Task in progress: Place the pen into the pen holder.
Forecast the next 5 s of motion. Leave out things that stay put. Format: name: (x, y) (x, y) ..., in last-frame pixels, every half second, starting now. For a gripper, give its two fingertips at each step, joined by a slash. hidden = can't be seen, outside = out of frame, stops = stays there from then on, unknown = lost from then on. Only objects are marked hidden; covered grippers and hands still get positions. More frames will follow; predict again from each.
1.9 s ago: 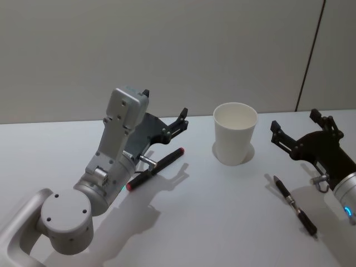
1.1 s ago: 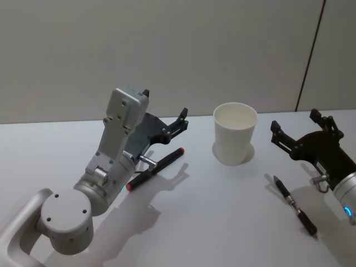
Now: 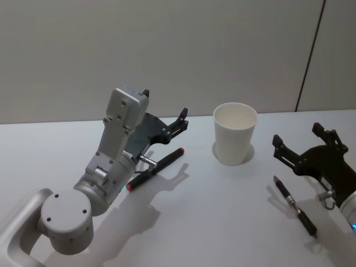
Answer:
robot's right gripper: (276, 137)/(313, 125) (282, 156)/(321, 144) (286, 178)/(324, 166) (282, 191)/(319, 179) (277, 197)/(313, 185) (273, 201)/(310, 189) (272, 202)/(308, 192) (274, 202)/(303, 193) (276, 201)/(302, 194) (279, 200)/(301, 194) (281, 199)/(299, 195)

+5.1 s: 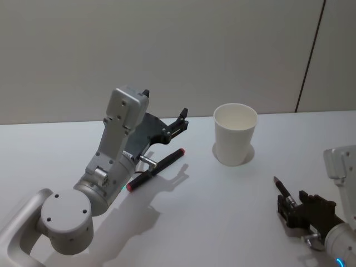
black and silver pen: (295, 207) (295, 207) (295, 207) (296, 207) (296, 203) (295, 186) (294, 168) (291, 147) (284, 119) (277, 91) (266, 73)
robot's right gripper: (281, 199)/(299, 195) (283, 198)/(297, 195) (285, 198)/(296, 195) (287, 198)/(294, 196) (288, 198)/(293, 196) (287, 196)/(293, 195) (287, 173)/(293, 172) (289, 137)/(295, 135) (290, 92)/(296, 89) (278, 71)/(284, 68) (260, 65)/(266, 62)

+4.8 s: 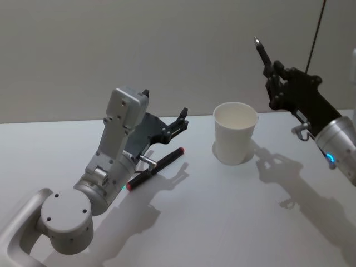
black and silver pen: (273, 74) (254, 72) (241, 76) (231, 85) (228, 100) (227, 109) (226, 118) (226, 122) stops
robot's right gripper: (267, 67)/(273, 64) (248, 64)/(254, 61) (232, 70)/(237, 68) (224, 77)/(229, 74) (217, 80)/(228, 73) (209, 84)/(233, 69) (217, 88)/(249, 70) (227, 92)/(260, 75) (249, 103)/(283, 89) (267, 117)/(303, 104) (274, 123)/(311, 112)

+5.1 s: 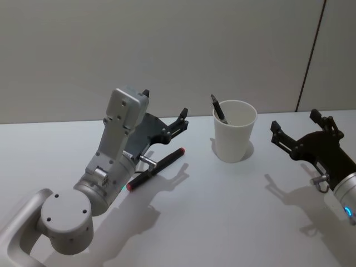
robot's left gripper: (147, 94)/(183, 112) (148, 94)/(184, 112) (145, 101)/(179, 119) (138, 119)/(170, 138) (139, 140)/(168, 161) (142, 157)/(168, 178) (139, 163)/(165, 182) (135, 166)/(160, 185) (133, 167)/(158, 186) (135, 169)/(156, 184) (138, 172)/(152, 181)

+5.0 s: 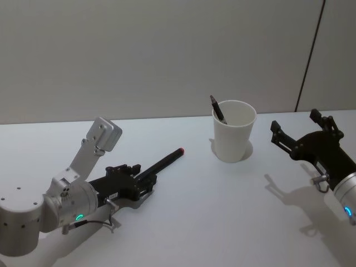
black marker with red ends: (155, 170) (155, 170) (154, 169) (153, 164) (155, 147) (167, 123) (194, 110) (220, 106) (234, 108) (240, 109) (241, 109)
robot's left gripper: (138, 172)/(152, 181) (140, 173)/(149, 180) (141, 175)/(146, 179) (142, 172)/(147, 176) (142, 154)/(148, 157) (155, 132)/(161, 136) (182, 117)/(187, 122) (205, 115)/(211, 121) (217, 118)/(223, 124) (222, 119)/(228, 125) (223, 119)/(229, 125)

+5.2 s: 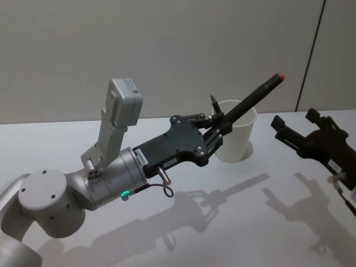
robot's right gripper: (275, 119)/(309, 111) (280, 114)/(305, 114) (268, 113)/(283, 121) (256, 107)/(266, 120) (244, 95)/(255, 109) (240, 88)/(251, 102) (245, 84)/(257, 100) (246, 83)/(257, 99) (247, 84)/(255, 96) (251, 90)/(254, 94) (251, 90)/(254, 93)

